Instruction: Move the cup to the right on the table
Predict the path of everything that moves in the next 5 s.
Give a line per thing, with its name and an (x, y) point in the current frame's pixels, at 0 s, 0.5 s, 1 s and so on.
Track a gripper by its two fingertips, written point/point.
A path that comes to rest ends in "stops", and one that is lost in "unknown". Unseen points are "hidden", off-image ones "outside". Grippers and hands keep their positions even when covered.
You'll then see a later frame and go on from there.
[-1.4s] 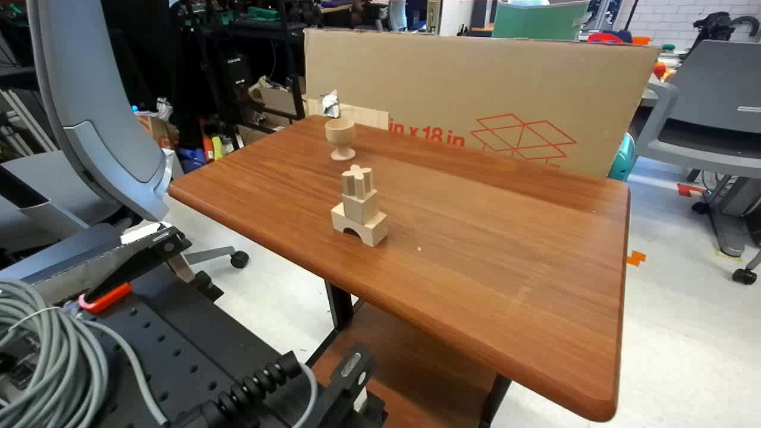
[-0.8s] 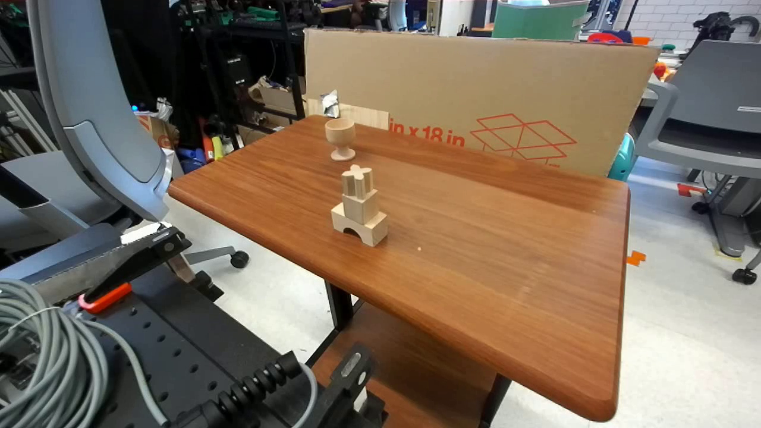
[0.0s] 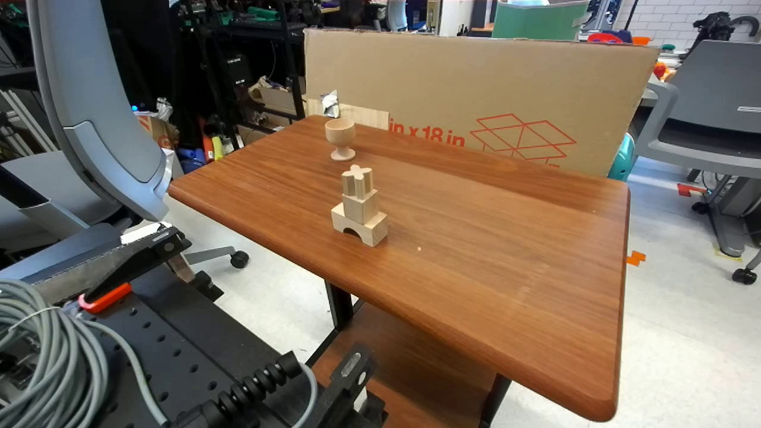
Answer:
wooden goblet cup: (341, 138) (341, 138) (341, 138) (341, 138) (341, 138) (342, 138) (347, 136) (396, 143) (446, 150) (487, 161) (489, 186)
gripper: (346, 9)/outside (354, 129)/(292, 115) (343, 119)/(290, 108) (360, 128)/(314, 123) (359, 144)/(317, 140) (366, 141)/(332, 138) (363, 137)/(341, 137) (406, 113)/(381, 114) (488, 129)/(456, 129) (515, 167)/(479, 163) (513, 196)/(477, 189)

